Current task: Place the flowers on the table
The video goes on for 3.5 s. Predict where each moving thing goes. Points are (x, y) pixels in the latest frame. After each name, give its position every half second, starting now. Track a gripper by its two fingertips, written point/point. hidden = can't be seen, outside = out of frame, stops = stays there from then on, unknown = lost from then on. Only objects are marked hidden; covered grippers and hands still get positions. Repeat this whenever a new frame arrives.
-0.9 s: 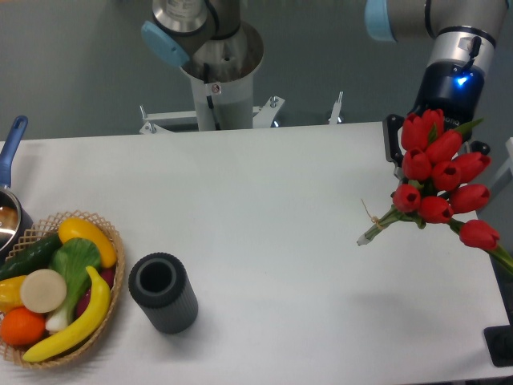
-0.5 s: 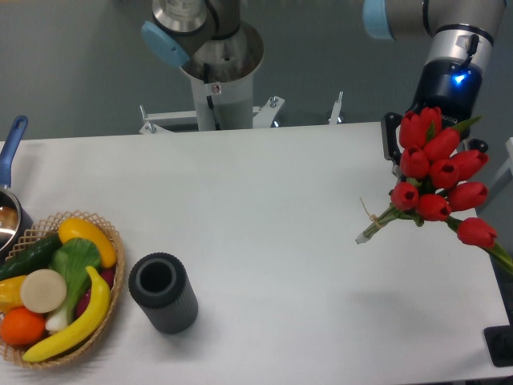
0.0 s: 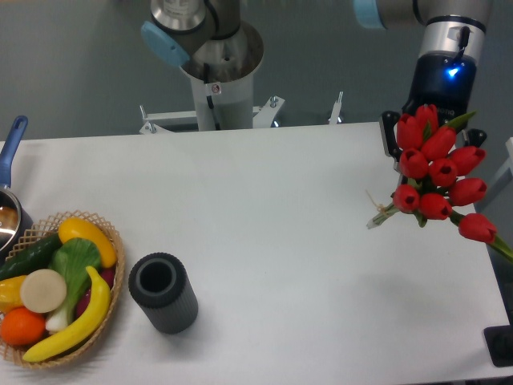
bouquet of red tulips: (437, 178) (422, 201) (382, 238) (354, 266) (344, 281) (335, 297) stops
gripper: (433, 193)/(404, 187) (429, 201)/(401, 200) (393, 229)/(369, 229) (367, 259)/(346, 256) (349, 289)/(330, 284) (358, 294)/(316, 283) (386, 254)/(336, 247) (412, 197)/(361, 177)

